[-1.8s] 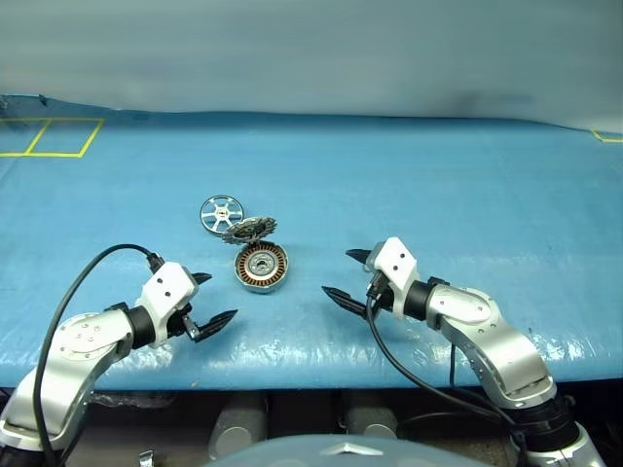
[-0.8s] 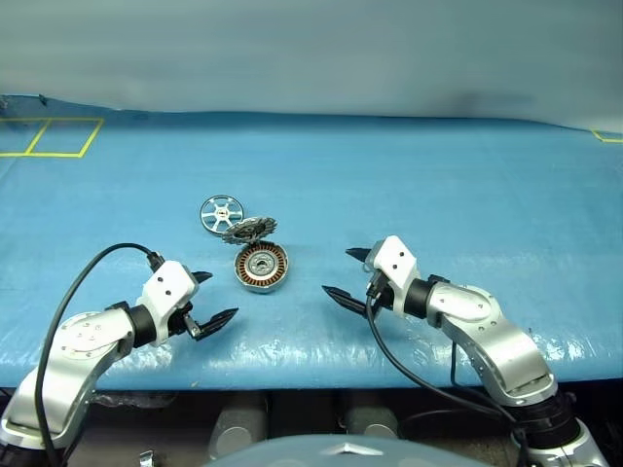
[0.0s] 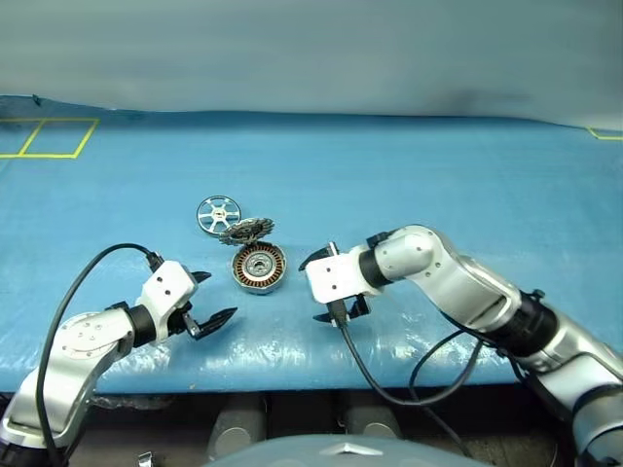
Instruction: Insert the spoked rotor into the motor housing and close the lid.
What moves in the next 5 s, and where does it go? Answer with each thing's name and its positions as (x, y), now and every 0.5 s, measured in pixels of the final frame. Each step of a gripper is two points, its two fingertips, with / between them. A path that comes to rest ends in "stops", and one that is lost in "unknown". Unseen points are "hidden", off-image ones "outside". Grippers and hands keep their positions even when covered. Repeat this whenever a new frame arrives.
motor housing with lid: (255, 257) (255, 257) (252, 257) (250, 257) (251, 258) (256, 263) (269, 262) (288, 261) (305, 263) stops
left gripper: (211, 274)/(237, 308) (200, 289)/(230, 320) (197, 293)/(229, 322) (196, 293)/(229, 322) (198, 291)/(230, 321) (202, 288)/(233, 318) (207, 284)/(236, 314) (210, 280)/(239, 311) (216, 279)/(244, 310) stops
right gripper: (299, 269)/(312, 317) (259, 272)/(288, 309) (252, 265)/(278, 299) (250, 263)/(275, 295) (254, 265)/(275, 292) (266, 271)/(278, 290) (278, 271)/(289, 289) (297, 270)/(307, 288) (313, 272)/(324, 289) (312, 269)/(330, 298) (322, 259)/(338, 304)

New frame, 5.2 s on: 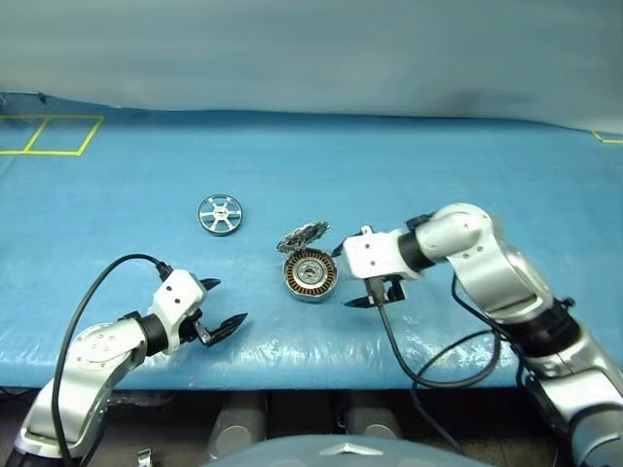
small metal ring: hidden (363, 266) (362, 266) (362, 266) (361, 261) (325, 254) (303, 264) (300, 268) (303, 268) stops
left gripper: (221, 281)/(247, 313) (221, 284)/(247, 316) (229, 280)/(255, 313) (248, 279)/(276, 313) (245, 282)/(274, 313) (246, 284)/(274, 315) stops
right gripper: (331, 255)/(343, 305) (376, 255)/(343, 277) (376, 252)/(339, 265) (370, 259)/(342, 267) (363, 257)/(357, 257) (327, 248)/(320, 254) (303, 258)/(297, 264) (301, 263)/(295, 268) (304, 264)/(297, 268) (309, 261)/(294, 269) (300, 262)/(296, 267)

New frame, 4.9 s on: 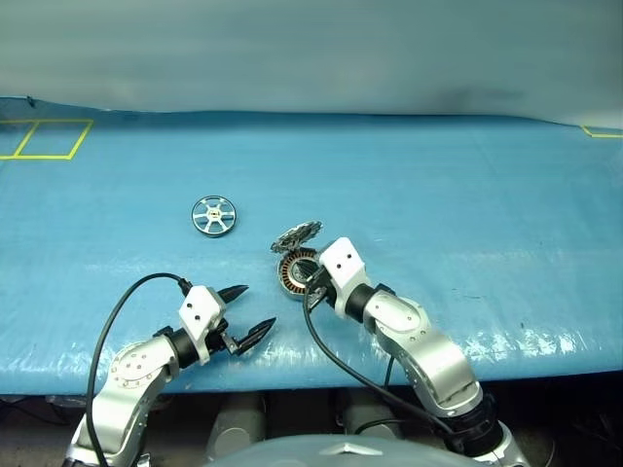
right gripper: (300, 262)/(295, 267) (303, 265)/(298, 270) (308, 265)/(303, 270) stops

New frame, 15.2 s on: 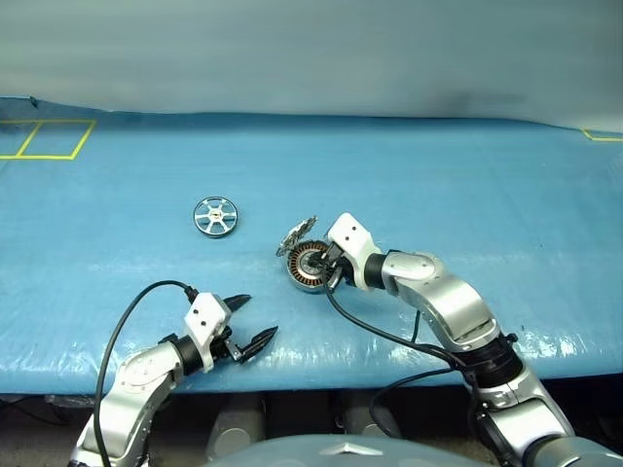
left gripper: (250, 296)/(277, 327) (228, 258)/(251, 293) (206, 215)/(222, 254) (194, 187)/(203, 227) (201, 191)/(205, 228) (201, 193)/(205, 224) (205, 194)/(210, 223) (210, 195)/(214, 224) (211, 198)/(214, 228) (211, 202)/(214, 228) (211, 207)/(213, 224)
right gripper: (311, 256)/(308, 261) (316, 261)/(312, 266) (317, 268)/(313, 272) (318, 272)/(314, 277) (314, 276)/(310, 281) (304, 273)/(300, 278) stops

